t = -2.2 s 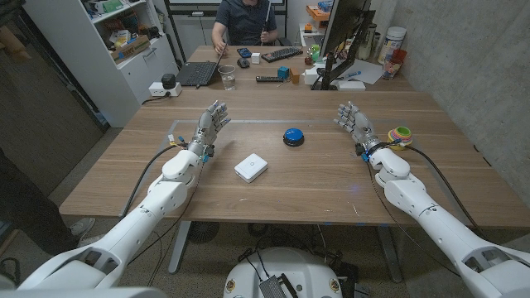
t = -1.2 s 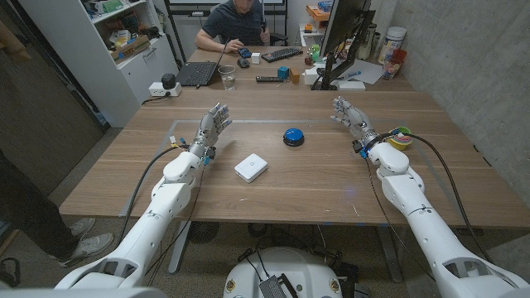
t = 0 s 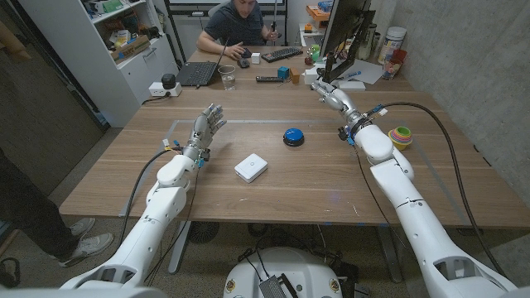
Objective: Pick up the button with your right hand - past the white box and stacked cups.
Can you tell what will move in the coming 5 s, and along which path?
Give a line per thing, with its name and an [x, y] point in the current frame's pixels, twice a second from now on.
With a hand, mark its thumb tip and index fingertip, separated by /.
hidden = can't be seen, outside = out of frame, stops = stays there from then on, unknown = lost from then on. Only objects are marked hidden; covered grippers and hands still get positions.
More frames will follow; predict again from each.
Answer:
right robot hand: [320, 99]/[313, 81] [308, 87]/[303, 75] [296, 82]/[302, 74] [289, 84]/[300, 72] [284, 89]/[298, 70] [281, 96]/[296, 73] [280, 103]/[295, 79] [280, 111]/[293, 87] [279, 118]/[291, 94] [279, 125]/[290, 101] [279, 131]/[288, 107]
human hand on the left: [243, 43]/[245, 51] [243, 46]/[243, 54] [245, 46]/[248, 49] [246, 46]/[249, 49] [247, 47]/[248, 51] [251, 42]/[253, 47] [255, 37]/[259, 40] [246, 45]/[250, 47] [244, 47]/[247, 49] stops

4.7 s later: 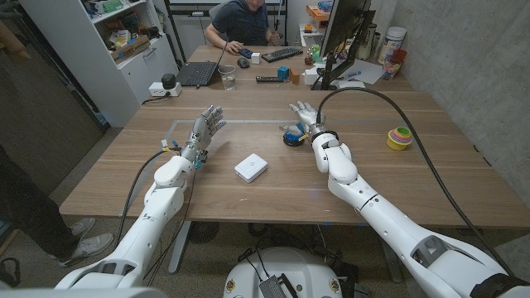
blue and black button: [293, 137] [293, 137] [293, 137] [293, 137] [293, 137] [293, 137] [293, 137] [295, 135] [295, 133] [295, 129] [295, 124]
right robot hand: [279, 127]/[289, 104] [279, 133]/[287, 110] [278, 137]/[283, 114] [277, 140]/[280, 118] [277, 140]/[279, 121] [279, 139]/[281, 122] [281, 140]/[284, 126] [283, 138]/[287, 126] [284, 136]/[287, 124] [283, 130]/[288, 120] [282, 124]/[288, 114]

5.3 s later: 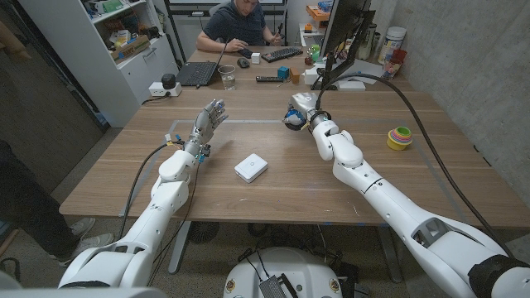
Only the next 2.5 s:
blue and black button: [295, 120] [296, 113] [298, 104] [300, 96] [303, 90] [305, 86]
right robot hand: [282, 121]/[288, 110] [283, 113]/[290, 102] [285, 103]/[291, 94] [287, 95]/[294, 85] [290, 87]/[297, 78] [291, 82]/[300, 74]
human hand on the left: [246, 44]/[247, 48] [240, 49]/[243, 54] [237, 50]/[240, 56] [226, 47]/[227, 54] stops
human hand on the right: [277, 35]/[281, 37] [276, 36]/[279, 38] [269, 36]/[272, 40] [264, 40]/[261, 44] [264, 40]/[261, 43] [261, 40]/[257, 43]

